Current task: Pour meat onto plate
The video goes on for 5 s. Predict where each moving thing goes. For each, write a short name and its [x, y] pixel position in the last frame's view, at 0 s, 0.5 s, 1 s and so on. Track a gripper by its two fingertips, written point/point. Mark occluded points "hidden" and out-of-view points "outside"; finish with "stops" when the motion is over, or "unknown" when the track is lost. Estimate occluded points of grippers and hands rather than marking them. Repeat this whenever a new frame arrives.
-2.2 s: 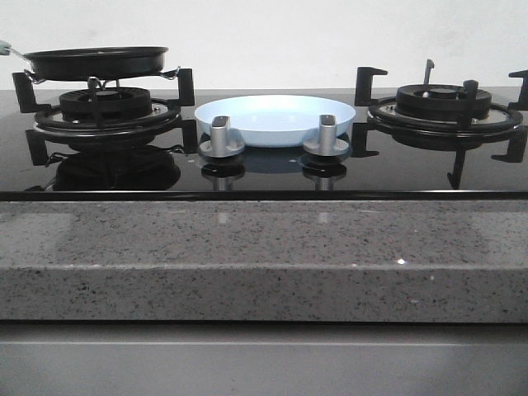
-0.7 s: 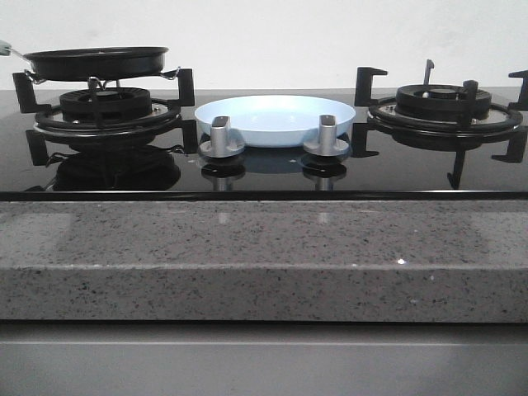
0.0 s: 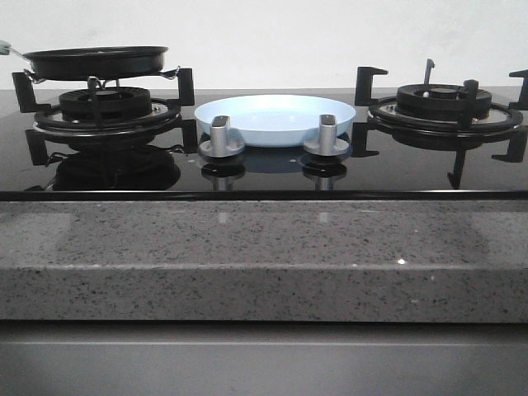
light blue plate: [275, 120] [275, 120] [275, 120] [275, 120] [275, 120] [275, 120] [275, 120] [274, 98] [263, 48] [239, 45] [273, 113]
robot's right gripper: outside outside outside outside [397, 23]/[437, 29] [337, 85]/[371, 90] [332, 109]/[353, 113] [337, 71]/[339, 71] outside [326, 26]/[328, 27] [360, 78]/[363, 79]

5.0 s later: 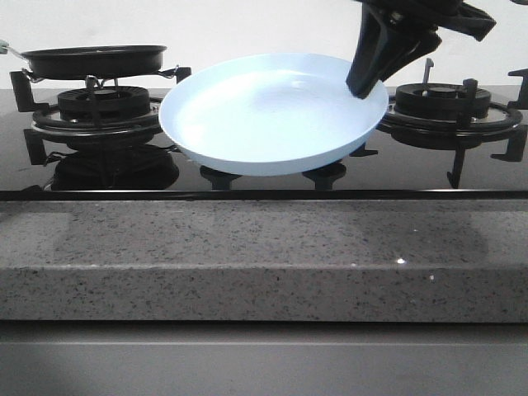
black frying pan: [96, 63] [96, 63] [96, 63] [96, 63] [96, 62] [96, 61] [97, 60] [99, 58] [128, 46] [187, 24] [232, 27]
brown meat pieces: hidden hidden hidden hidden hidden hidden hidden hidden hidden [184, 18] [248, 32]
robot's left gripper: outside outside outside outside outside outside outside outside [3, 1]/outside outside outside

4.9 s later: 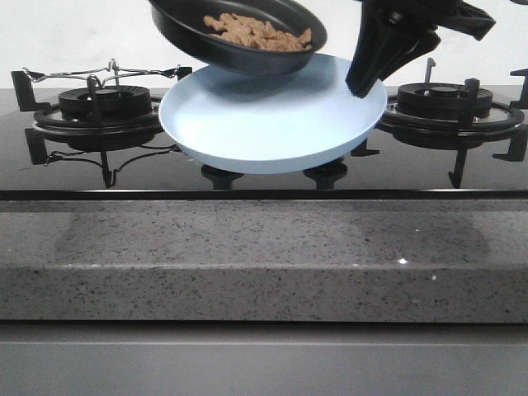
black frying pan: [238, 31] [212, 14] [221, 3] [234, 0] [239, 0] hidden [110, 49] [104, 57] [108, 61] stops
brown meat pieces: [257, 35] [218, 25] [232, 58] [252, 104] [261, 132] stops
robot's left gripper: outside outside outside outside outside outside [3, 9]/outside [0, 20]/[3, 9] [0, 49]/[18, 6] [9, 35]/outside [18, 8]/[18, 7]

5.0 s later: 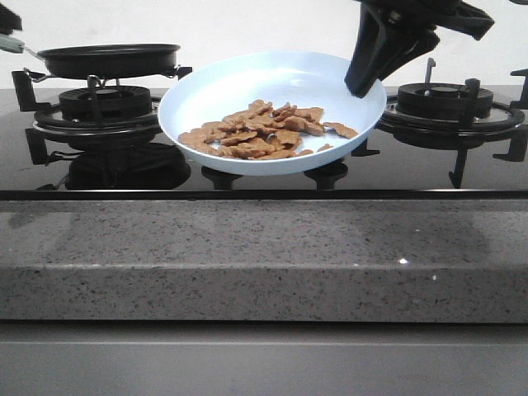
light blue plate: [273, 113] [273, 113] [271, 108] [274, 91] [283, 94] [281, 112] [280, 117] stops
brown meat pieces: [261, 132] [261, 132] [260, 127] [263, 107] [271, 103] [271, 118] stops
robot's left gripper: [18, 9]/[18, 8] outside outside outside stops
robot's right gripper: [359, 77]/[362, 78] [359, 77]/[362, 78] [359, 77]/[362, 78] [352, 33]/[355, 34] [351, 91]/[353, 92] [342, 91]/[360, 99] [361, 31]/[367, 34] [383, 20]/[383, 21] outside outside outside

